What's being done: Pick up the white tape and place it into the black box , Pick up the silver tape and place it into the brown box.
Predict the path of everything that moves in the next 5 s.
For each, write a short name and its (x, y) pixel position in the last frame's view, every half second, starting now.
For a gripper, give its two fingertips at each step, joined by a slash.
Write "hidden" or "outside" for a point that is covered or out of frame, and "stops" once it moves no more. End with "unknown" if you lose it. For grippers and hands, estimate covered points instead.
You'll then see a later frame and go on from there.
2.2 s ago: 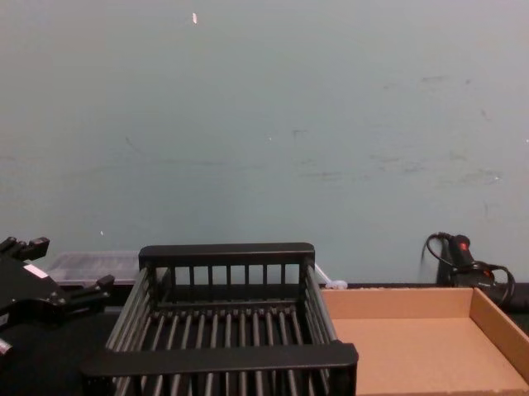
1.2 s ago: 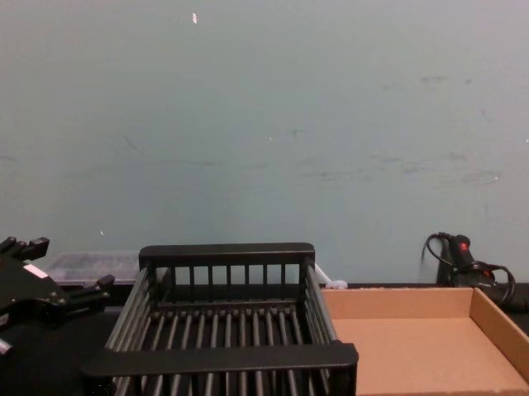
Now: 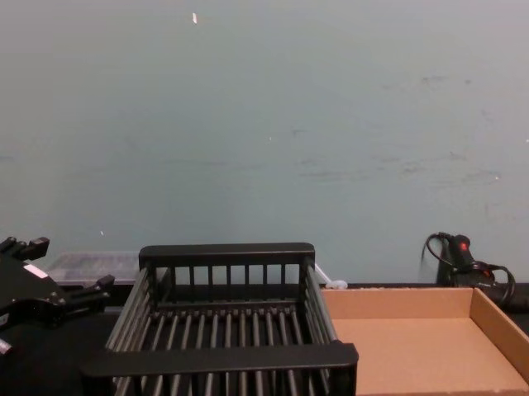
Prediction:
silver tape roll: hidden hidden (527, 344) (517, 328) (485, 322) (483, 344) (482, 368) stops
right gripper: outside outside outside (523, 309)/(527, 299) (489, 303)/(498, 291) (484, 304)/(500, 290) (477, 309)/(510, 289) (473, 312)/(522, 285) (479, 323)/(527, 296) (485, 348)/(527, 322) (483, 372)/(527, 344)

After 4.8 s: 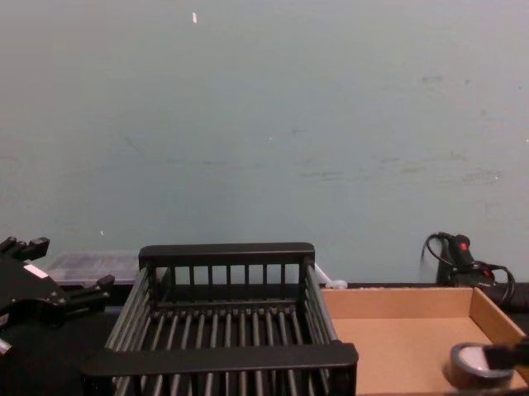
right gripper: (487, 357)/(527, 330) (478, 394)/(527, 365) outside outside outside outside outside outside outside outside outside

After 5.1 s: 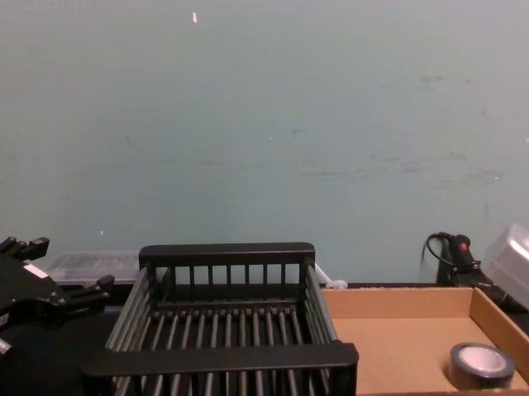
white tape roll: hidden hidden (455, 380) (428, 348) (394, 308) (361, 281) (326, 274) (292, 267) (289, 266) (285, 340) (284, 355)
right gripper: outside outside (461, 345)/(469, 334) (437, 316)/(444, 306) (406, 280)/(413, 270) (374, 255)/(381, 247) (340, 249)/(347, 240) (306, 242)/(313, 233) (303, 239)/(311, 231) (292, 245)/(316, 227) (285, 251)/(326, 221)

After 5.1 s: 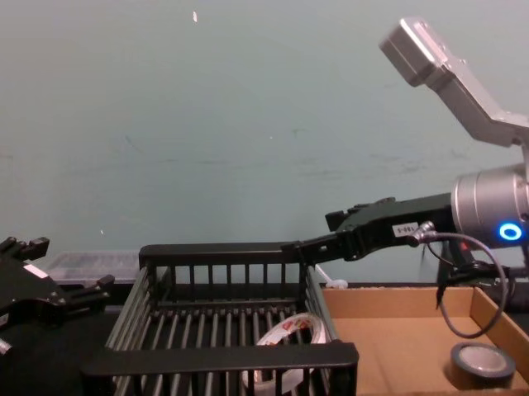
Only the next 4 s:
right gripper: (283, 252)/(328, 220) (327, 215)/(375, 182) (417, 230)/(477, 196) (461, 277)/(518, 235) (473, 288)/(527, 243) stops

